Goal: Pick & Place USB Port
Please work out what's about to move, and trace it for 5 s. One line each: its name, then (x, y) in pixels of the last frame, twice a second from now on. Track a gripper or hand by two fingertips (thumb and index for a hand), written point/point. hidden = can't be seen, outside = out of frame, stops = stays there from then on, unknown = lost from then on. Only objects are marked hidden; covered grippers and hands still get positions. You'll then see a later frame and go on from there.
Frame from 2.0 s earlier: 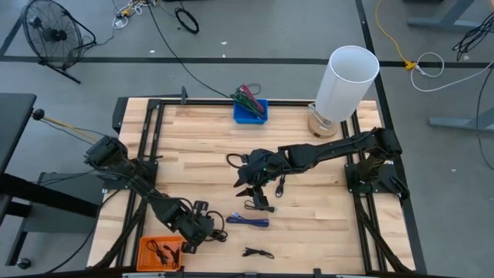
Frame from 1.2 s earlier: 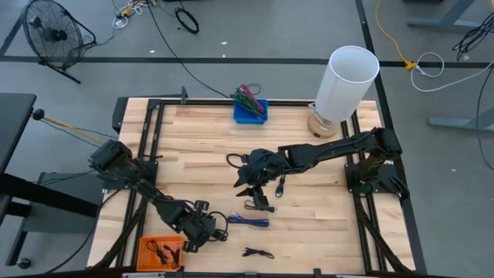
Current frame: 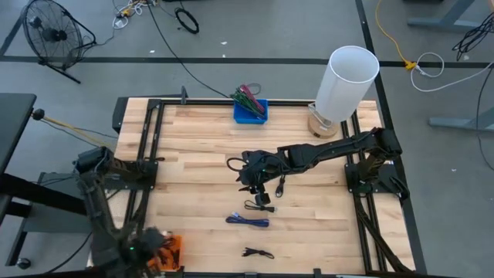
black bundled cable: (160, 243) (161, 246) (156, 250) stops
blue bundled cable: (247, 221) (247, 221) (247, 221) (247, 221) (247, 221) (247, 221) (245, 220) (236, 215) (221, 196) (210, 170) (211, 164)
robot's left gripper: (150, 250)/(151, 252) (144, 256)/(145, 258) (143, 255)/(148, 263) (179, 226)/(182, 234) (220, 205)/(220, 213) (234, 213)/(233, 220) (239, 214)/(238, 220) (229, 216)/(229, 216) (205, 201)/(206, 202) (200, 172)/(200, 172) (203, 167)/(203, 168)
robot's right gripper: (240, 190)/(237, 182) (239, 189)/(237, 181) (239, 189)/(237, 181) (240, 189)/(237, 181) (242, 191)/(241, 182) (242, 191)/(241, 183) (242, 191)/(241, 182) (243, 191)/(241, 182) (243, 191)/(241, 183) (225, 185)/(224, 175) (219, 170)/(218, 158)

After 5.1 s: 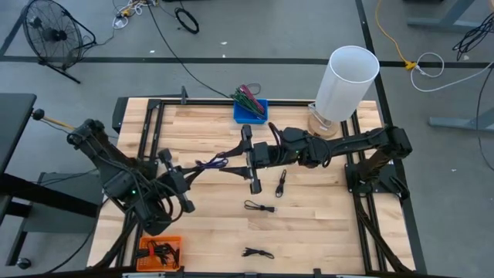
blue bundled cable: (211, 164) (214, 156) (231, 114) (246, 109) (251, 111) (253, 112) stops
human hand: outside outside outside outside outside outside outside (269, 274)/(276, 268) (269, 273)/(277, 267) (269, 272)/(276, 262) (268, 270)/(275, 258)
robot's left gripper: (203, 168)/(204, 168) (203, 164)/(204, 167) (203, 172)/(205, 177) stops
robot's right gripper: (219, 169)/(218, 158) (218, 154)/(218, 153) (226, 110)/(226, 110) (238, 90)/(238, 90) (239, 91)/(239, 91) (237, 98)/(237, 98) (240, 98)/(240, 98) (243, 99)/(243, 99) (247, 102)/(247, 102) (247, 104)/(249, 102) (244, 103)/(248, 98)

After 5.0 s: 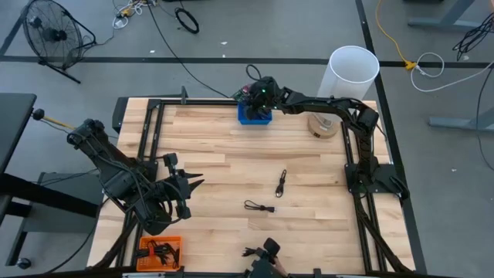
robot's right gripper: (244, 103)/(248, 98) (241, 102)/(247, 96) (236, 120)/(240, 113) (238, 177)/(238, 168) (262, 200)/(263, 190) (274, 186)/(280, 178) (278, 183)/(286, 177) (281, 188)/(289, 183) (275, 189)/(282, 185) (276, 189)/(279, 187) (277, 181)/(277, 181)

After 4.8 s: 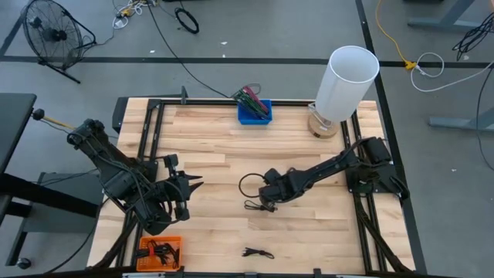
black USB cable: hidden (267, 161) (251, 168) (253, 183) (250, 186) (246, 186) (244, 186) (243, 184) (242, 183) (223, 198) (200, 217)
robot's left gripper: (202, 177)/(203, 182) (206, 170)/(207, 174) (221, 164)/(223, 169) (241, 174)/(241, 180) (244, 180)/(243, 186) (244, 182)/(243, 188) (246, 175)/(245, 181) (245, 182)/(244, 188) (248, 186)/(248, 187) (237, 189)/(237, 189) (212, 206)/(212, 206)
robot's right gripper: (278, 187)/(278, 187) (271, 166)/(271, 166) (255, 171)/(255, 171) (257, 185)/(257, 185) (253, 187)/(253, 187) (244, 186)/(244, 186) (244, 191)/(244, 191) (243, 188)/(243, 188) (241, 179)/(241, 179) (242, 177)/(243, 175) (245, 172)/(247, 162)

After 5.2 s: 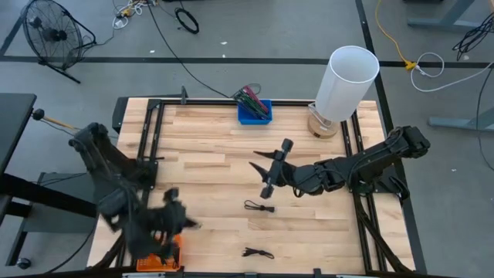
black USB cable: (191, 225) (170, 247) (163, 251) (163, 252) hidden hidden hidden hidden (161, 252) stops
black USB cable: (259, 206) (259, 206) (259, 206) (259, 206) (259, 206) (259, 205) (259, 204) (258, 200) (254, 182) (255, 173) (262, 162)
robot's left gripper: (197, 223)/(197, 223) (168, 249)/(168, 249) (166, 248)/(166, 249) (164, 249)/(165, 252) (190, 232)/(190, 235) (209, 208)/(210, 210) (212, 204)/(213, 206) (212, 203)/(213, 206) (218, 195)/(219, 198) (231, 173)/(232, 176) (250, 160)/(250, 164)
robot's right gripper: (249, 162)/(253, 152) (251, 156)/(255, 147) (251, 156)/(256, 147) (251, 156)/(255, 147) (264, 193)/(266, 184) (265, 204)/(266, 196) (265, 210)/(266, 200) (264, 206)/(264, 205) (259, 188)/(259, 188) (259, 178)/(259, 178) (269, 166)/(269, 166)

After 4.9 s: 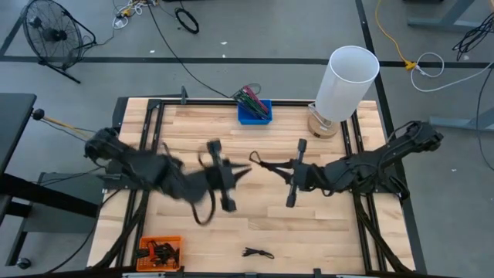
black USB cable: (261, 162) (268, 164) (268, 161) (266, 161) (261, 161) (256, 162) (225, 195) (193, 228) (167, 254) stops
robot's left gripper: (250, 164)/(251, 168) (258, 159)/(258, 162) (259, 160)/(258, 166) (261, 159)/(259, 175) (260, 159)/(260, 167) (258, 163)/(258, 164) (229, 193)/(229, 193) (186, 239)/(186, 239) (165, 250)/(165, 251) (160, 245)/(161, 246) (157, 242)/(157, 243)
robot's right gripper: (265, 167)/(265, 167) (270, 167)/(270, 167) (270, 165)/(270, 165) (266, 164)/(266, 164) (259, 162)/(259, 162) (259, 164)/(259, 160) (267, 159)/(270, 150) (271, 149)/(276, 140) stops

